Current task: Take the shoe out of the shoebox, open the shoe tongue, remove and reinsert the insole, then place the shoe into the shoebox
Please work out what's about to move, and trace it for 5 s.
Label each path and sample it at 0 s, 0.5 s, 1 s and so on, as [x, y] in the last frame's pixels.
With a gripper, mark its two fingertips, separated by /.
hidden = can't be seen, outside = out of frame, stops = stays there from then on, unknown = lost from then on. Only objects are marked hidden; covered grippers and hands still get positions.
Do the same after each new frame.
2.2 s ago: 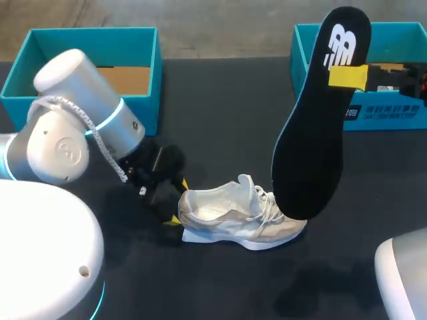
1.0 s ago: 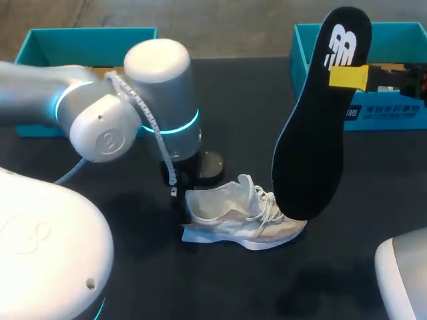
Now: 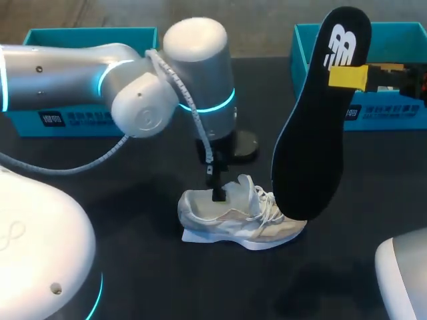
white sneaker: [241, 217] [240, 215] [239, 212] [235, 211] [217, 210] [200, 210] [192, 222] [193, 236] [205, 247] [217, 252] [220, 252]
robot's left gripper: [224, 172]/[222, 201] [230, 182]/[229, 205] [232, 193]/[232, 197] [230, 190]/[229, 191] [218, 190]/[217, 191] [204, 187]/[202, 188] [201, 201]/[199, 201] [203, 214]/[201, 213] [216, 227]/[214, 227] [230, 235]/[228, 235] [244, 236]/[231, 234]

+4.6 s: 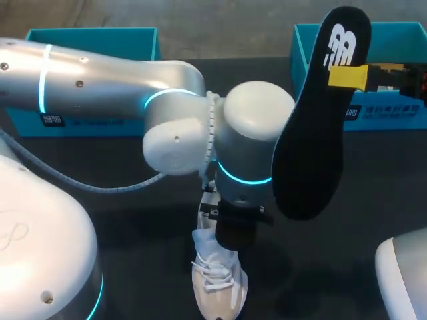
black and blue insole: [320, 118] [320, 118] [320, 118] [320, 118] [320, 118] [320, 118] [320, 118] [320, 118] [320, 118] [317, 117] [298, 90]
robot's left gripper: [232, 237]/[230, 236] [248, 231]/[230, 230] [263, 195]/[223, 199] [249, 162]/[210, 175] [240, 159]/[205, 176] [238, 139]/[211, 159] [229, 129]/[213, 152] [219, 115]/[214, 143] [215, 107]/[215, 137] stops
robot's right gripper: [329, 78]/[329, 77] [329, 78]/[329, 77] [329, 78]/[329, 77] [329, 78]/[329, 77] [329, 78]/[329, 77] [329, 78]/[329, 78] [329, 78]/[329, 78] [329, 78]/[329, 78] [329, 78]/[329, 78] [327, 77]/[327, 77] [302, 44]/[301, 44]

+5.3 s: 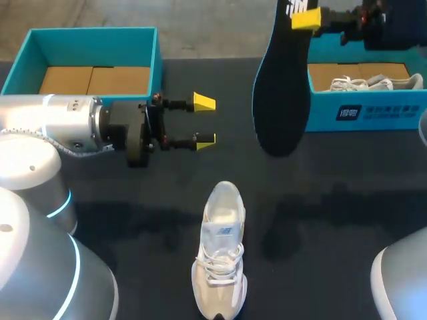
black and blue insole: [286, 71] [287, 51] [267, 79] [264, 93] [261, 103] [257, 111] [256, 111] [256, 111] [256, 110] stops
robot's left gripper: [215, 107]/[215, 137] [215, 106]/[215, 137] [215, 106]/[215, 137] [215, 106]/[215, 137] [215, 106]/[215, 137] [215, 106]/[215, 137] [224, 105]/[223, 133] [243, 97]/[241, 123] [252, 98]/[252, 111] [250, 98]/[250, 108] [254, 102]/[254, 104]
robot's right gripper: [291, 21]/[291, 22] [289, 3]/[288, 4] [267, 35]/[267, 36] [262, 51]/[262, 52] [260, 62]/[260, 63] [253, 72]/[253, 73] stops

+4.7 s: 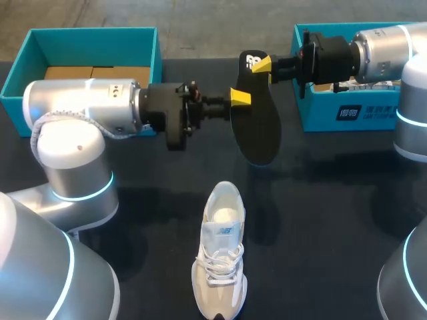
black and blue insole: [256, 110] [259, 107] [248, 108] [228, 116] [218, 119] [212, 113] [202, 105] [196, 101] [198, 97] [200, 105] [203, 117]
robot's left gripper: [251, 100]/[250, 107] [254, 102]/[254, 104] [246, 102]/[246, 104] [221, 110]/[221, 112] [212, 112]/[212, 114] [211, 105]/[211, 108] [196, 102]/[196, 105] [192, 96]/[192, 99] [194, 93]/[193, 94] [194, 95]/[194, 96] [200, 108]/[199, 107]
robot's right gripper: [252, 71]/[252, 72] [252, 69]/[252, 72] [257, 59]/[257, 87] [262, 81]/[261, 116] stops

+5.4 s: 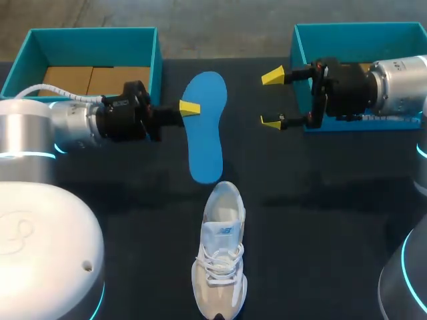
robot's right gripper: [262, 83]/[261, 118] [262, 83]/[261, 118] [259, 74]/[265, 109] [238, 43]/[262, 78] [214, 39]/[255, 66] [190, 59]/[240, 69] [178, 67]/[230, 66] [173, 62]/[225, 62] [202, 56]/[252, 63] [210, 69]/[251, 85] [219, 84]/[249, 104]

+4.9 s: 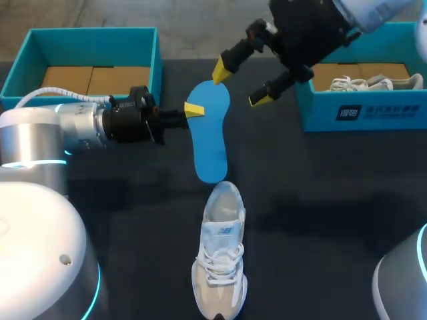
black and blue insole: [209, 129] [209, 129] [209, 129] [209, 129] [207, 127] [200, 118] [195, 104] [194, 90] [192, 91] [189, 104] [192, 115]
robot's left gripper: [204, 113]/[204, 111] [204, 113]/[203, 111] [204, 113]/[203, 111] [204, 113]/[203, 111] [204, 113]/[203, 111] [194, 104]/[193, 103] [190, 99]/[190, 100] [190, 90]/[190, 91] [190, 92]/[190, 94] [181, 104]/[181, 106] [189, 112]/[189, 114]
robot's right gripper: [216, 83]/[249, 102] [231, 87]/[249, 110] [238, 94]/[241, 122] [244, 98]/[241, 126] stops

